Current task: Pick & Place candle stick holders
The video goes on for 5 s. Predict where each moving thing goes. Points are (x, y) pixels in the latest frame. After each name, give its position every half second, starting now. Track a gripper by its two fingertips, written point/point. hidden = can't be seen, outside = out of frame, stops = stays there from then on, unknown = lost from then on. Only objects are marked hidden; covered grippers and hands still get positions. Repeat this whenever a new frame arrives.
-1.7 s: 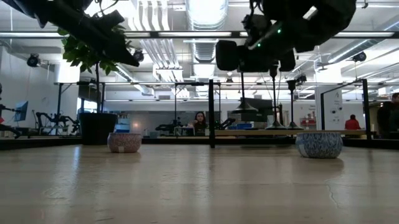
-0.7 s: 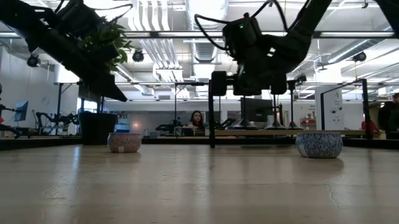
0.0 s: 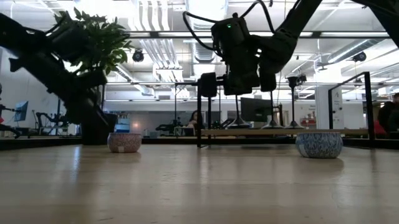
short black candlestick holder: (237, 101) (240, 101) (243, 100) (245, 100) (245, 100) (243, 101) (243, 102) stops
robot's left gripper: (106, 121)/(107, 128) (101, 127)/(100, 136) stops
robot's right gripper: (238, 90)/(238, 90) (244, 87)/(244, 87) (245, 84)/(245, 84) (244, 89)/(244, 89) (243, 88)/(244, 88) (242, 91)/(242, 91) (242, 93)/(242, 93) (240, 95)/(240, 95) stops

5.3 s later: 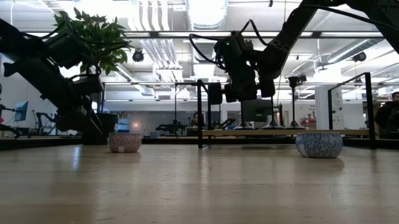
robot's right gripper: (237, 97)/(243, 96) (233, 98)/(243, 97) (230, 98)/(244, 97) (228, 98)/(243, 96) (231, 97)/(245, 94) (231, 95)/(246, 92) (230, 90)/(244, 86) (235, 43)/(248, 41) (284, 1)/(285, 1) (322, 7)/(322, 7) (330, 53)/(330, 53)

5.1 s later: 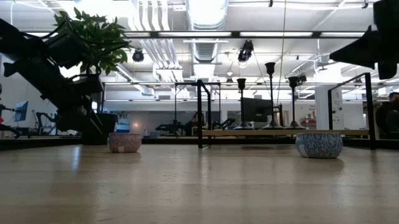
robot's right gripper: (330, 57)/(330, 57) (323, 21)/(324, 21) outside outside (366, 75)/(366, 75) (365, 88)/(365, 88) (372, 90)/(372, 90) (370, 91)/(370, 91) (369, 91)/(369, 91) stops

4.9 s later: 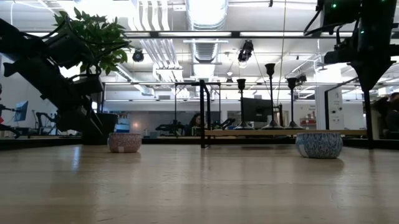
robot's right gripper: (366, 91)/(366, 91) (363, 92)/(363, 92) (363, 93)/(363, 93) (359, 94)/(359, 94) (345, 68)/(345, 68) outside outside outside outside/(392, 39) outside/(393, 69) outside

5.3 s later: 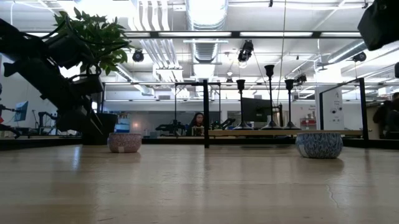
white speckled round candle holder: hidden hidden hidden hidden hidden hidden hidden (383, 95) (353, 99) (323, 102) (313, 106)
robot's right gripper: outside outside outside outside outside outside outside (395, 104)/(382, 114) (324, 100)/(334, 106) (300, 108)/(315, 111) (303, 115)/(318, 117)

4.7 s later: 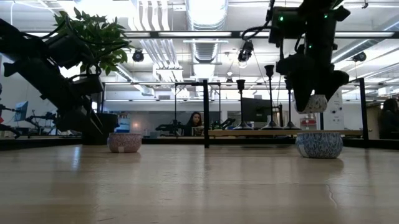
white speckled round candle holder: (310, 104) (315, 107) (319, 111) (318, 113) (316, 116) (316, 118) (315, 120) stops
robot's right gripper: (301, 111)/(316, 113) (307, 116)/(325, 118) (309, 116)/(327, 118) (308, 121)/(323, 123) (309, 122)/(322, 123) (309, 123)/(321, 123) (308, 123)/(320, 123) (308, 128)/(321, 128) (308, 129)/(321, 129) (306, 127)/(321, 127) (304, 119)/(320, 119)

